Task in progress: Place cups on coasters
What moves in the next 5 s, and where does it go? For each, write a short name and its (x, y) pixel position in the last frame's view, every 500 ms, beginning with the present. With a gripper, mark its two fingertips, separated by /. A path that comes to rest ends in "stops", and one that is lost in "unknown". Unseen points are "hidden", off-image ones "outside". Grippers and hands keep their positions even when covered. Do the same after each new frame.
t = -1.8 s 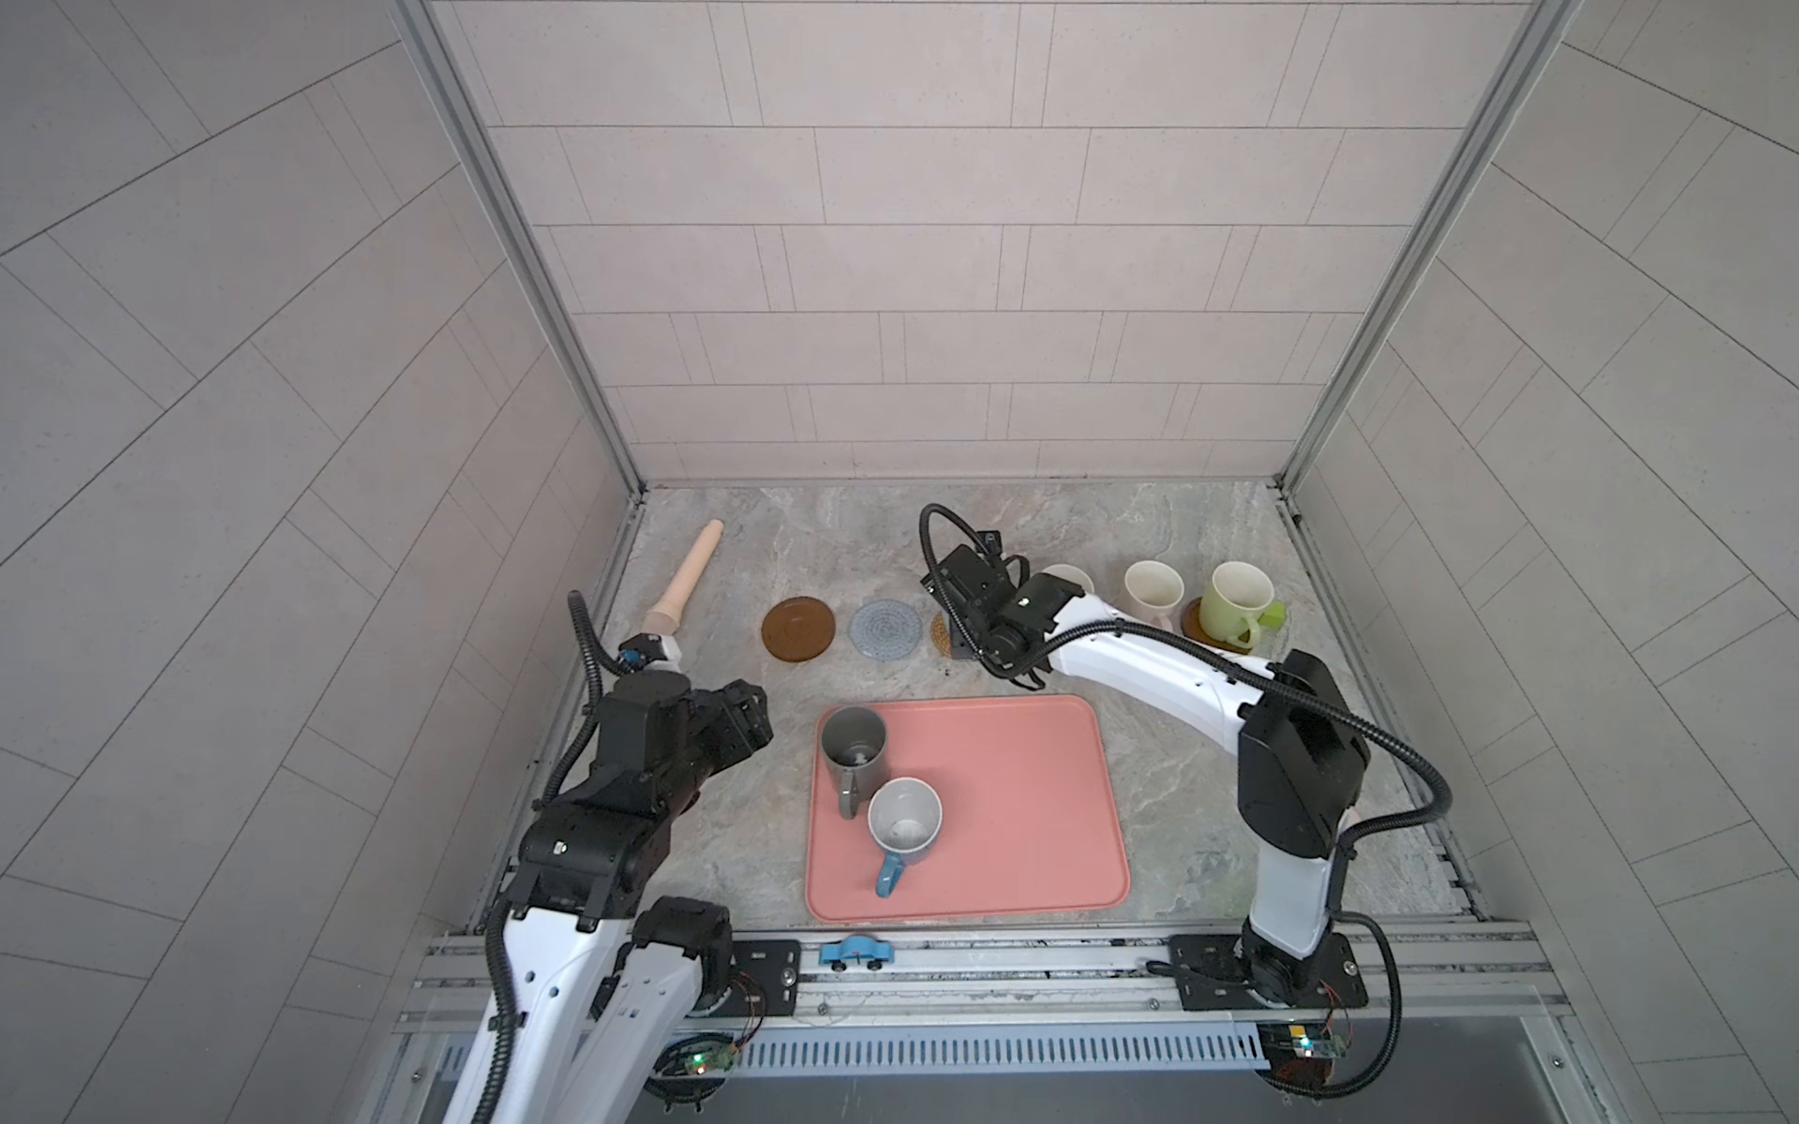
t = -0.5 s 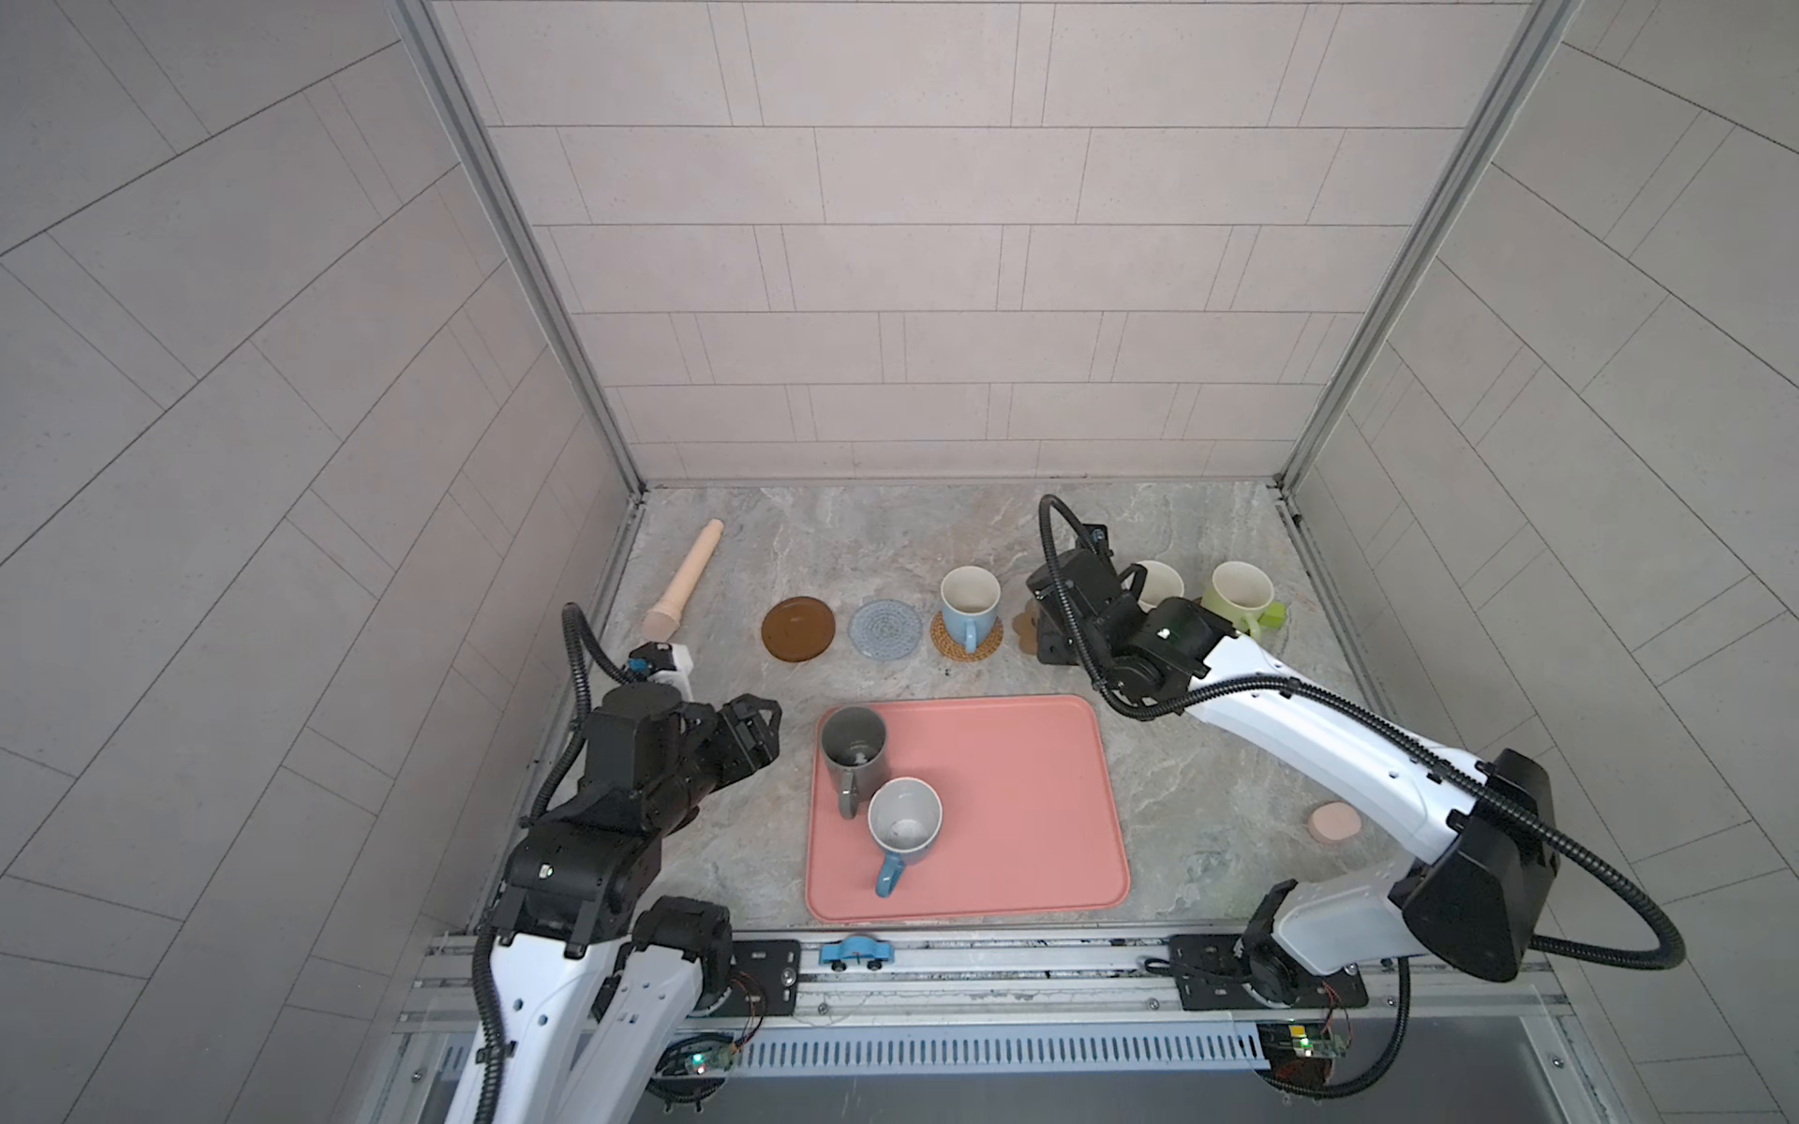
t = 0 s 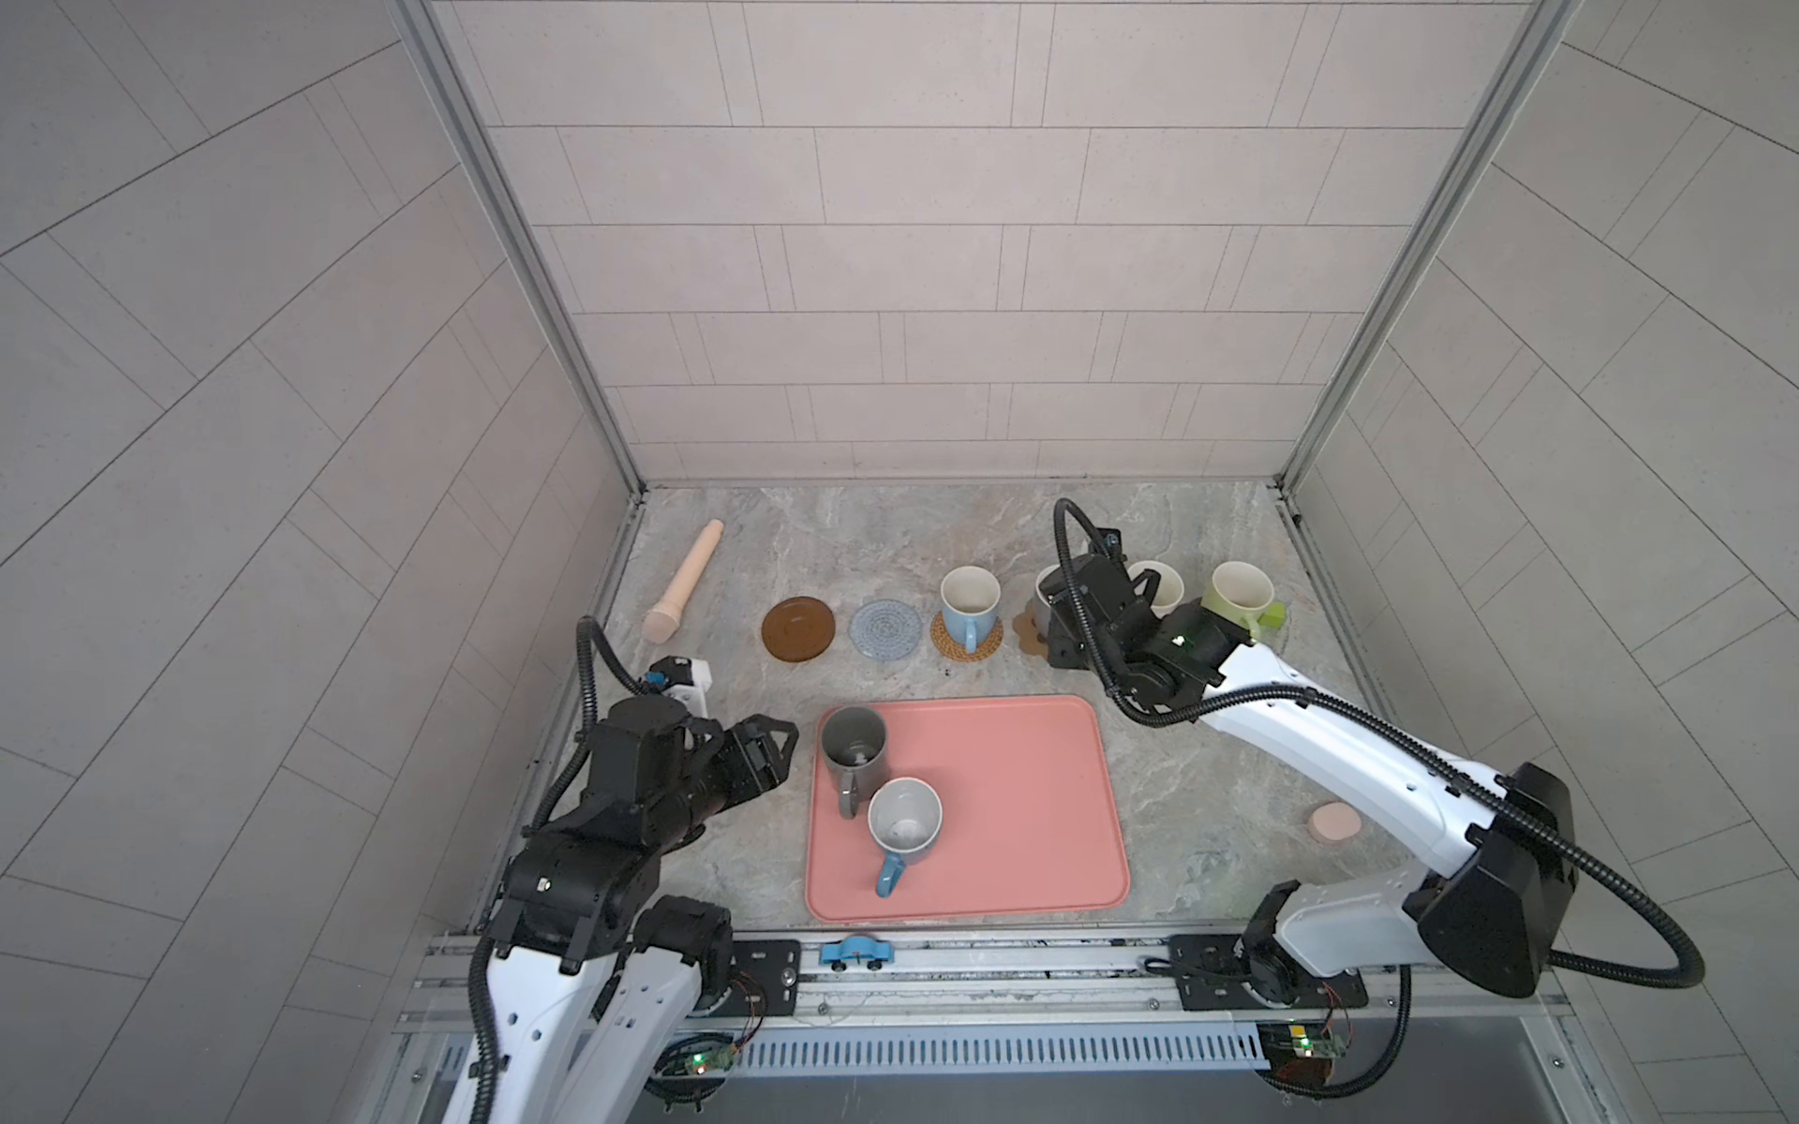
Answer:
left gripper: (756, 753)/(781, 770) (810, 778)/(832, 801) (828, 783)/(852, 804) (834, 785)/(858, 804) (838, 787)/(860, 804) (838, 787)/(860, 804) (840, 790)/(860, 804) (843, 792)/(857, 801) (843, 792)/(857, 801) (846, 782)/(860, 791) (846, 767)/(860, 775)
right gripper: (1051, 658)/(1077, 646) (1062, 660)/(1088, 649) (1084, 666)/(1110, 655) (1098, 670)/(1124, 659) (1107, 672)/(1133, 660) (1110, 674)/(1136, 663) (1113, 677)/(1138, 666) (1119, 680)/(1144, 669) (1121, 683)/(1147, 672) (1129, 688)/(1154, 677) (1140, 691)/(1165, 680)

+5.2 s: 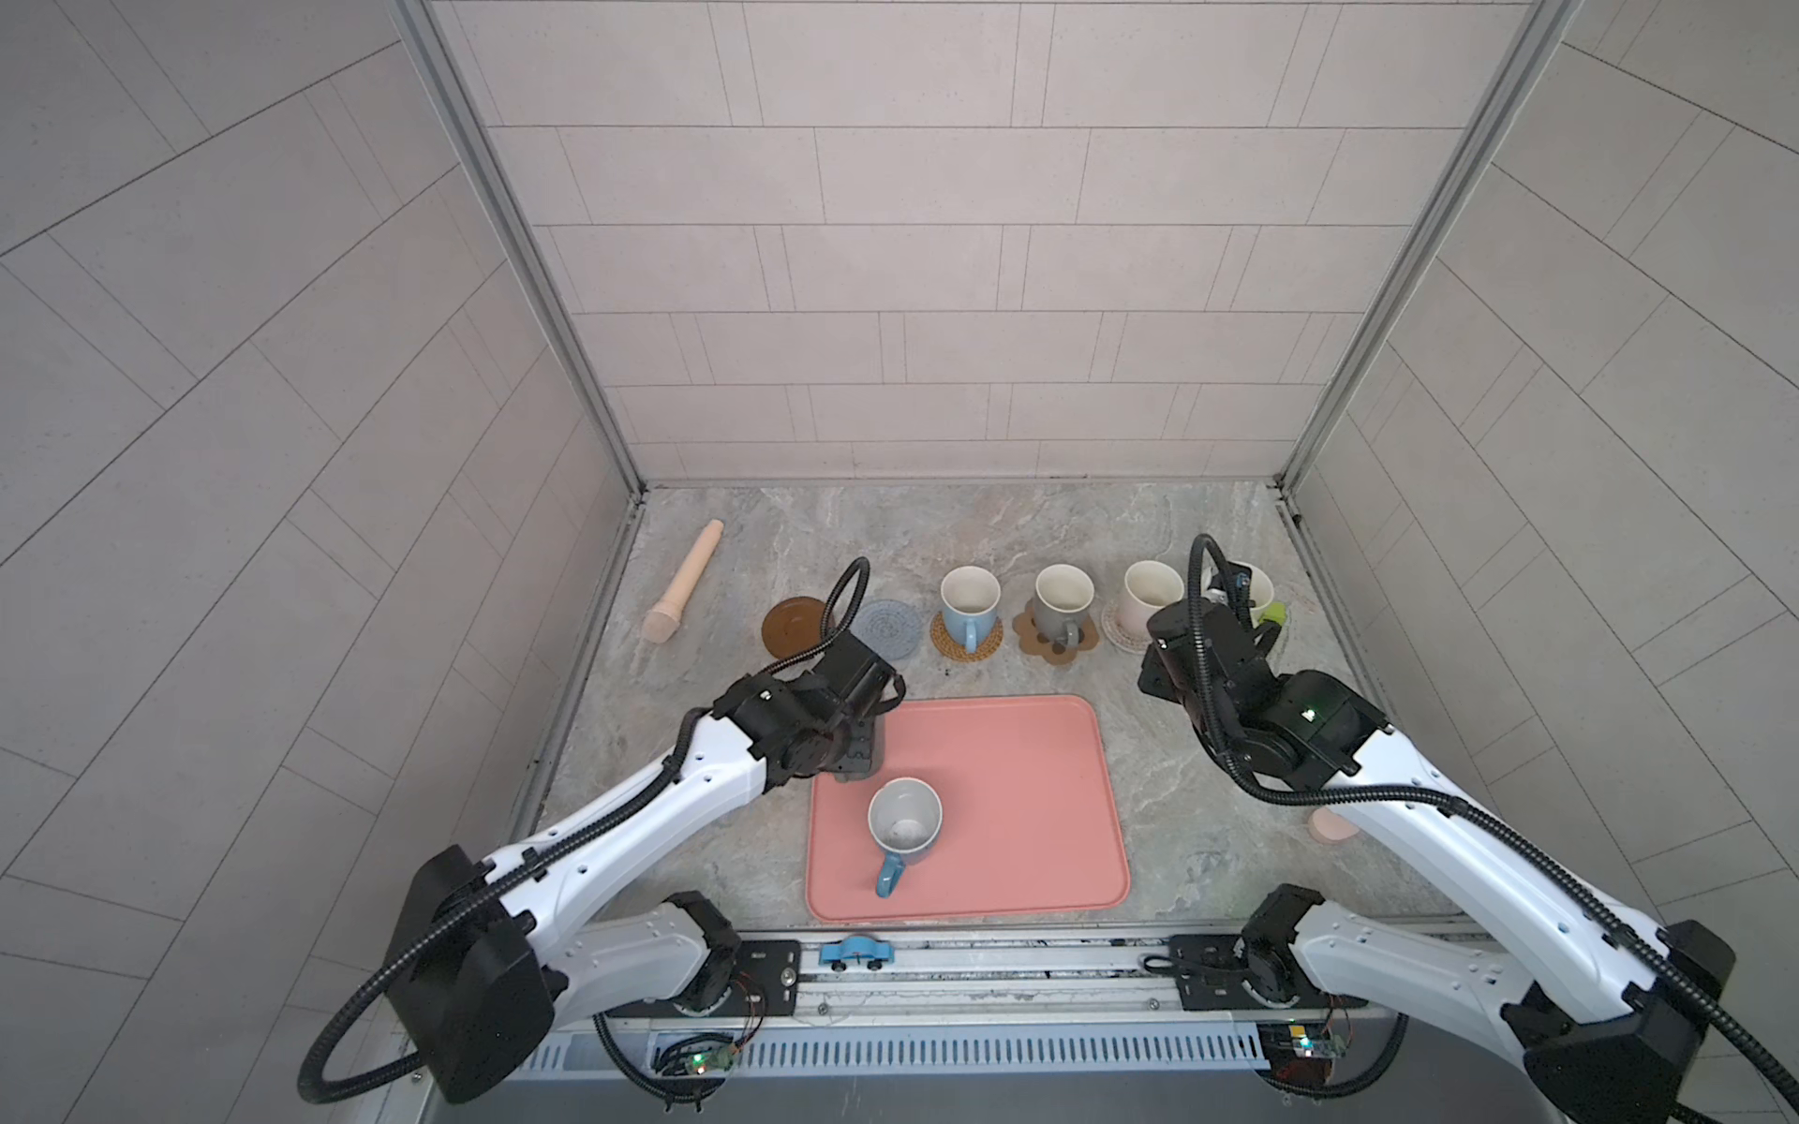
dark grey mug: (857, 722) (859, 680) (864, 640) (874, 612) (882, 602) (885, 596) (885, 593) (884, 598) stops
left gripper: (846, 756)/(860, 764) (850, 712)/(864, 720) (857, 671)/(871, 678) (869, 643)/(883, 649) (879, 633)/(893, 639) (882, 626)/(896, 632) (883, 624)/(897, 629) (879, 629)/(893, 635) (879, 639)/(893, 645) stops
right gripper: (1144, 691)/(1169, 680) (1153, 697)/(1178, 685) (1163, 702)/(1189, 691) (1173, 706)/(1198, 695) (1175, 708)/(1200, 697) (1175, 708)/(1200, 697) (1175, 708)/(1200, 697) (1180, 713)/(1205, 702) (1185, 720)/(1210, 709) stops

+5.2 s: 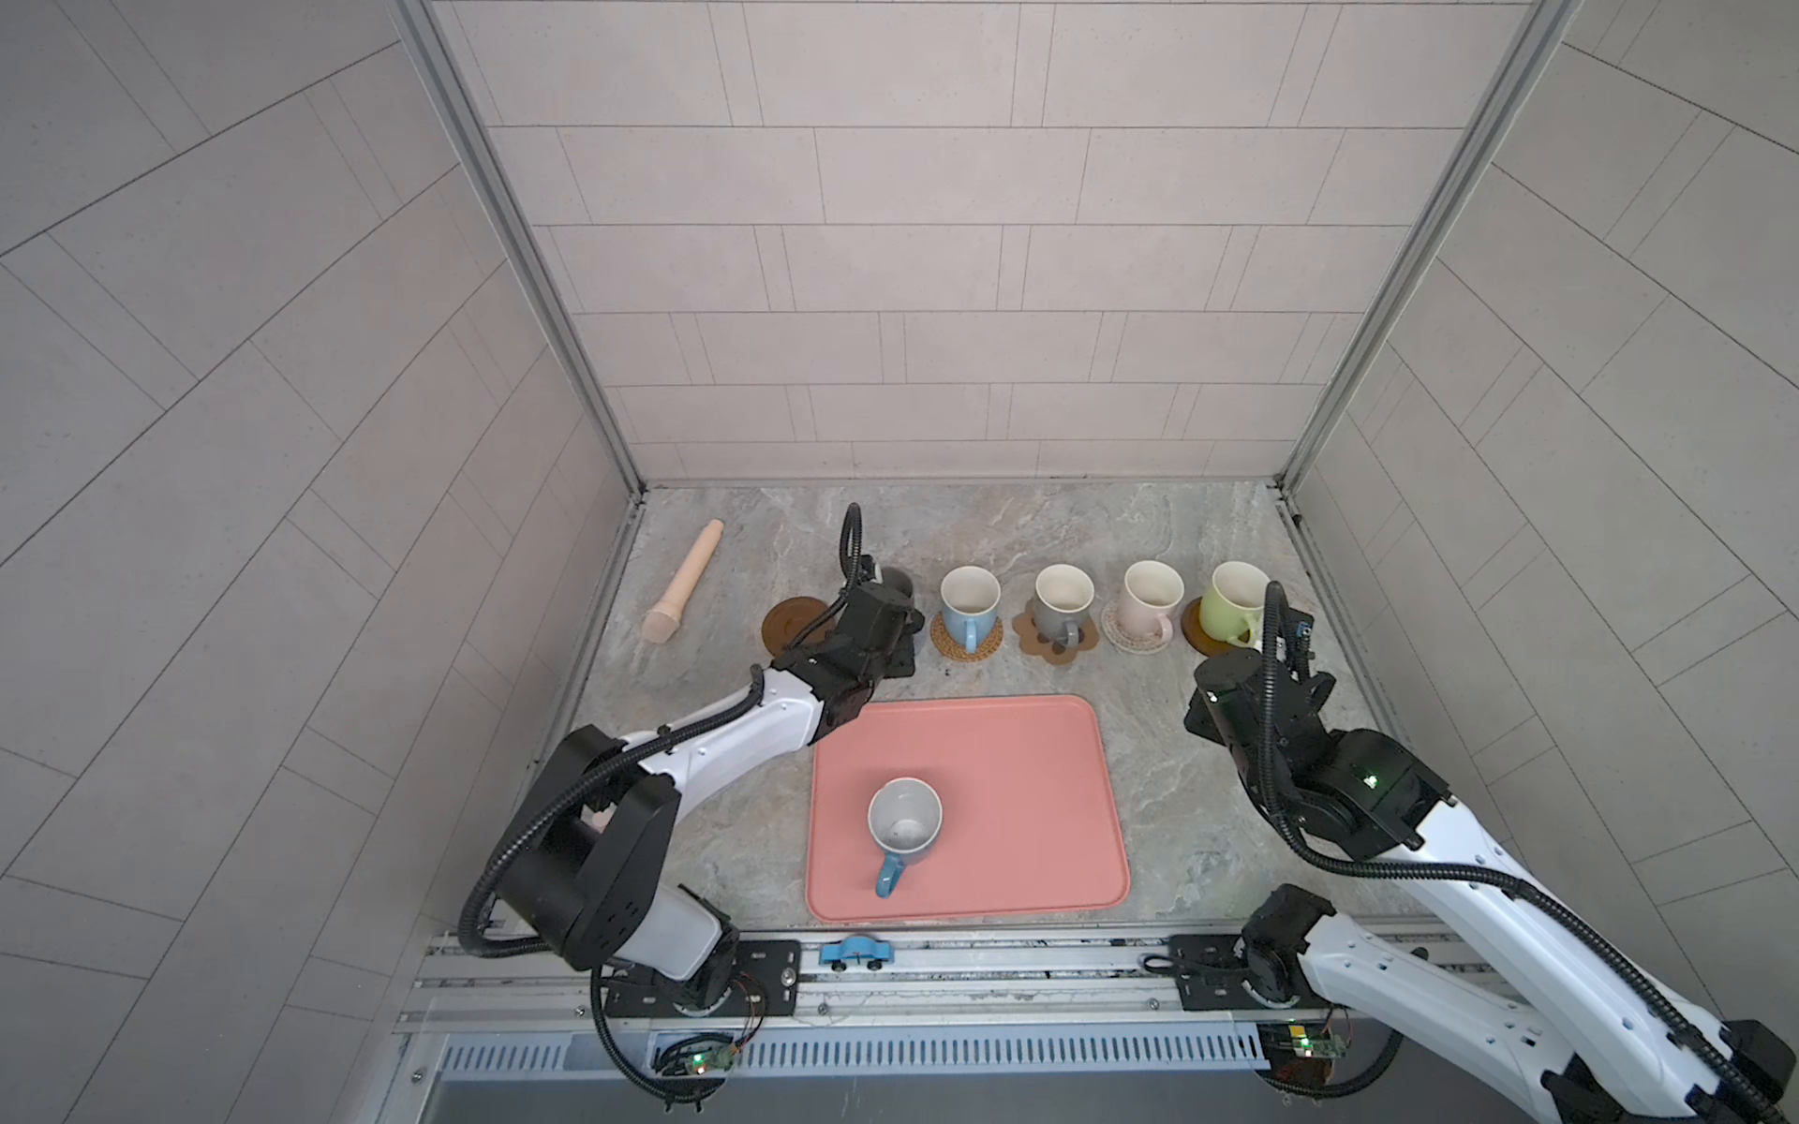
left gripper: (874, 646)/(899, 658) (874, 646)/(899, 658) (874, 647)/(899, 659) (860, 654)/(885, 665) (832, 681)/(856, 694) (832, 773)/(851, 795) (854, 841)/(867, 867) (879, 861)/(888, 888) (891, 865)/(899, 894) (888, 868)/(899, 882) (885, 863)/(897, 874)

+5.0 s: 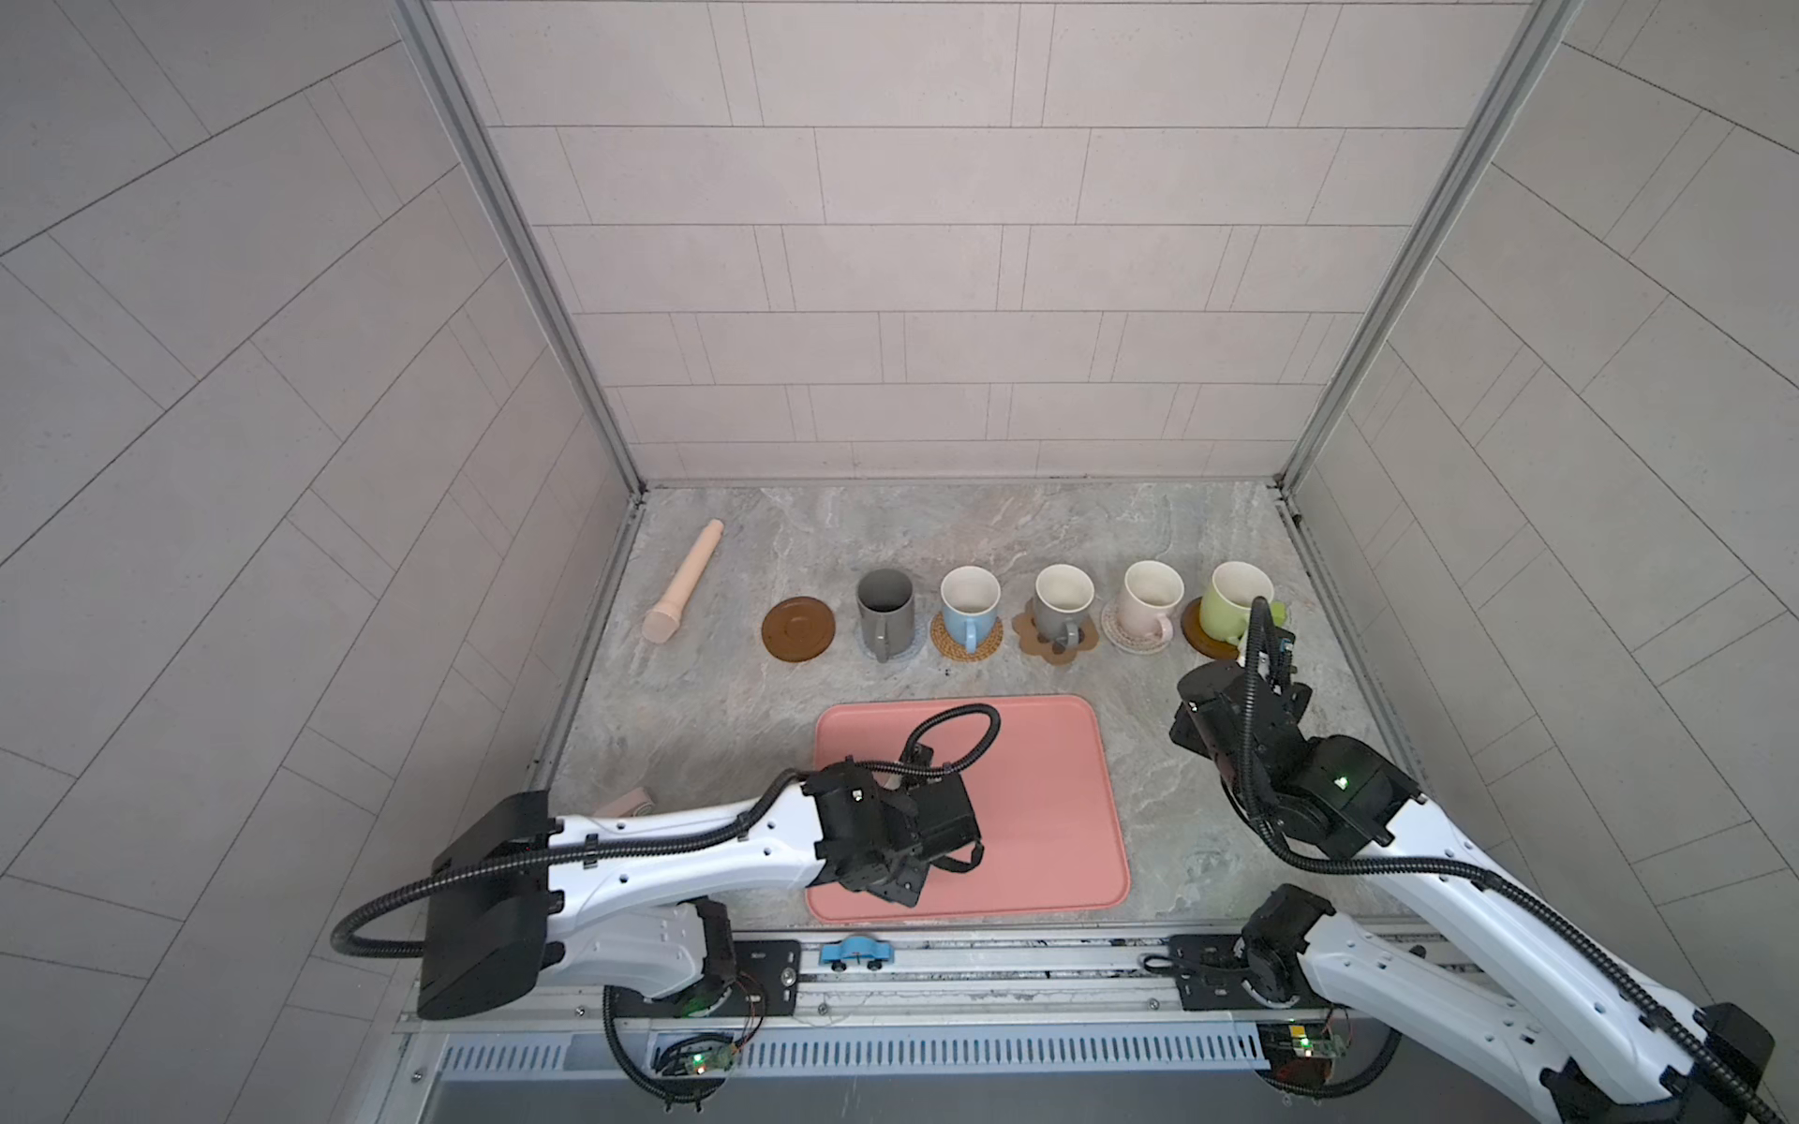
left gripper: (885, 863)/(897, 874) (879, 852)/(890, 863) (866, 831)/(877, 842) (839, 794)/(852, 804) (811, 743)/(825, 750) (794, 693)/(808, 698) (781, 649)/(795, 653) (780, 637)/(794, 640) stops
right gripper: (1178, 739)/(1203, 725) (1178, 739)/(1203, 725) (1178, 739)/(1203, 725) (1183, 741)/(1209, 727) (1193, 745)/(1218, 731) (1204, 750)/(1229, 736) (1215, 755)/(1240, 741) stops

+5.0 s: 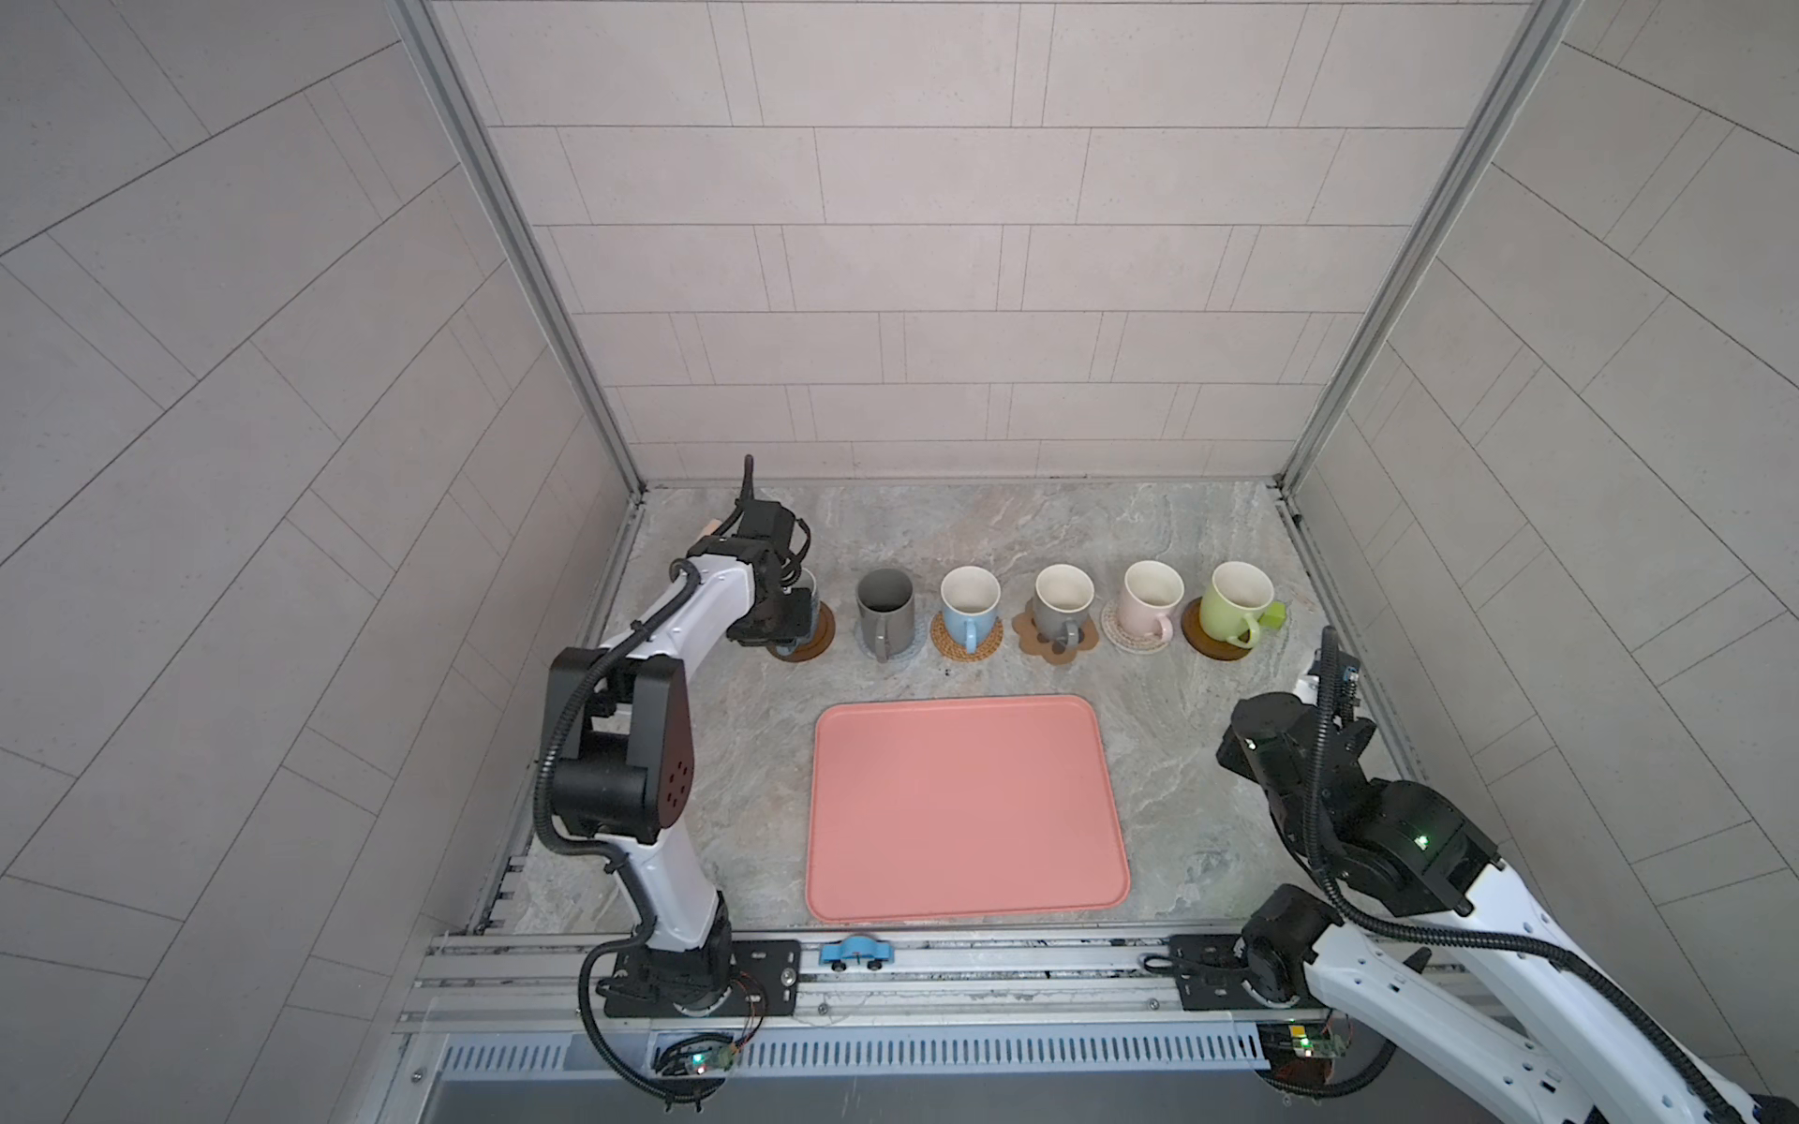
left gripper: (781, 632)/(796, 635) (779, 632)/(798, 635) (775, 634)/(800, 637) (767, 638)/(796, 641) (767, 640)/(796, 643) (767, 641)/(796, 643) (749, 638)/(779, 641) (720, 669)/(756, 672) (700, 680)/(748, 680) (697, 669)/(745, 666) (708, 638)/(756, 635)
right gripper: (1223, 759)/(1248, 745) (1223, 759)/(1248, 745) (1223, 759)/(1248, 745) (1223, 759)/(1248, 745) (1223, 759)/(1248, 745) (1223, 759)/(1248, 745) (1225, 752)/(1250, 740) (1223, 726)/(1255, 717) (1214, 683)/(1256, 680) (1195, 660)/(1240, 658) (1172, 643)/(1217, 641)

